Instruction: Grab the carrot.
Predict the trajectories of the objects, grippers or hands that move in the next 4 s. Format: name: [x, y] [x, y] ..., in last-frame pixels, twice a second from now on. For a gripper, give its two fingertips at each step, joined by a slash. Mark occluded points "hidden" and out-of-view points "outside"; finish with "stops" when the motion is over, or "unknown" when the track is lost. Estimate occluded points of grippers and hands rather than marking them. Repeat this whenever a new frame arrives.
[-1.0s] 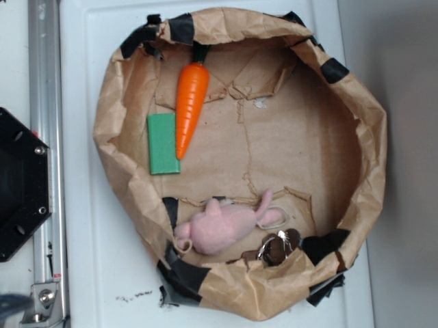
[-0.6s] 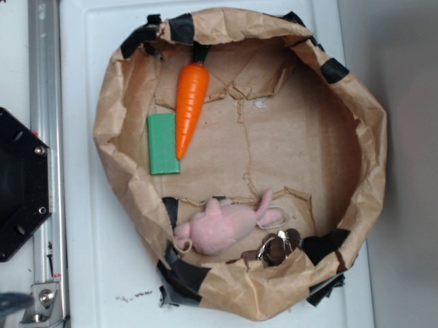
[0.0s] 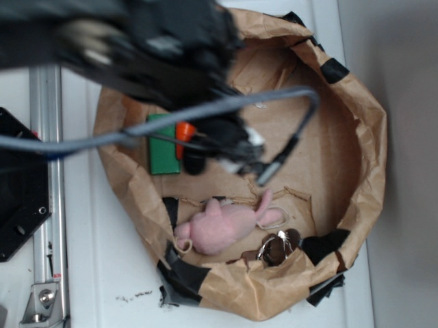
orange toy carrot: [191, 101] [191, 101] [191, 101] [191, 101] [191, 101] [214, 96] [226, 109] [221, 108] [228, 96]
robot's right gripper: [176, 104]/[232, 163] [218, 112]/[273, 146] [197, 81]/[254, 106] [197, 81]/[255, 106] [171, 95]/[227, 123] [191, 93]/[242, 120] [218, 94]/[254, 116] [212, 115]/[245, 153] [238, 87]/[267, 138]

